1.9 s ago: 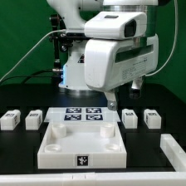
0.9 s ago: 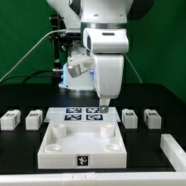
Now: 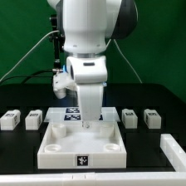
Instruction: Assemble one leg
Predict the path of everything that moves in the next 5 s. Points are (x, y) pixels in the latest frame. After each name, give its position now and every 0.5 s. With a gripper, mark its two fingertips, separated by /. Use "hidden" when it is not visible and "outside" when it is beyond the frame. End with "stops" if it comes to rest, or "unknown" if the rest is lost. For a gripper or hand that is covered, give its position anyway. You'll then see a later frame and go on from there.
white square tabletop: (83, 145) (83, 145) (83, 146) (88, 147) (100, 152) (123, 156) (132, 157) stops
gripper: (87, 126)/(83, 113) (84, 138)/(81, 124) (83, 133)/(82, 128) (83, 131)/(82, 130) (85, 133)/(85, 131) (113, 141)/(113, 139) (123, 139)/(122, 137) (123, 144)/(121, 133) (124, 147)/(120, 130) (124, 137)/(122, 121) (141, 126)/(151, 113)

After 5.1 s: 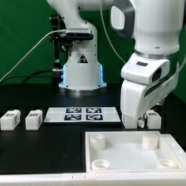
white table leg with markers: (152, 119) (152, 119) (152, 119) (152, 119) (152, 119) (153, 119) (155, 119) (155, 116) (152, 104) (149, 92) (150, 86)
gripper: (145, 124)/(158, 113) (147, 120)/(171, 113) (149, 113)/(174, 110) (144, 111)/(169, 108) (146, 115)/(171, 112) (144, 119)/(168, 116) (149, 118)/(163, 117) (151, 118)/(161, 117) (149, 114)/(160, 112) (143, 95)/(155, 92) (144, 85)/(158, 82)

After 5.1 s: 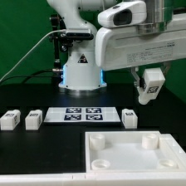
white table leg with markers: (151, 86) (144, 95) (162, 107) (163, 120) (164, 133) (168, 137) (170, 140) (171, 142) (171, 144) stops
gripper: (143, 86)/(157, 84) (135, 92)/(150, 90) (152, 106)/(169, 103) (153, 121)/(169, 118) (155, 131)/(171, 128) (161, 136)/(177, 132) (160, 140)/(176, 137) (160, 143)/(176, 139) (153, 145)/(183, 138) (150, 145)/(184, 138) (153, 133)/outside

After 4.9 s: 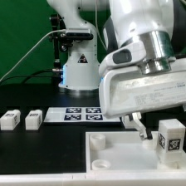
white table leg with markers: (171, 144) (171, 144) (171, 144) (171, 144) (171, 144) (175, 145) (174, 145) (171, 146) stops
gripper: (151, 141)/outside (158, 118)/outside (158, 120)/outside (153, 126)/outside (155, 137)/outside (167, 134)/outside (166, 132)/outside (167, 130)/(179, 135) (165, 130)/(176, 136) (157, 132)/outside (155, 138)/outside

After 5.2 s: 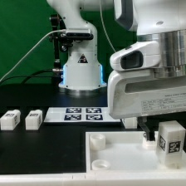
white table leg with markers: (171, 146) (171, 146) (169, 145) (172, 146) (171, 146) (171, 146) (171, 146) (166, 146) (167, 145) stops
gripper: (155, 139)/outside (162, 137)/(182, 137) (164, 136)/(177, 140) (171, 136)/(181, 142) (158, 136)/outside (151, 141)/outside (151, 143)/(184, 136) (159, 139)/(177, 140) (165, 137)/(176, 141) (168, 137)/(177, 142) (157, 135)/outside

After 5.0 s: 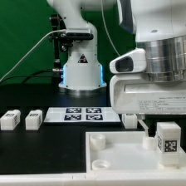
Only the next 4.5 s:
gripper: (157, 135)/outside (154, 138)/outside (162, 136)/(181, 136) (164, 136)/(180, 140) (172, 136)/(181, 142) (154, 137)/outside (149, 141)/outside (159, 140)/(182, 137) (162, 138)/(180, 139) (166, 138)/(176, 144)

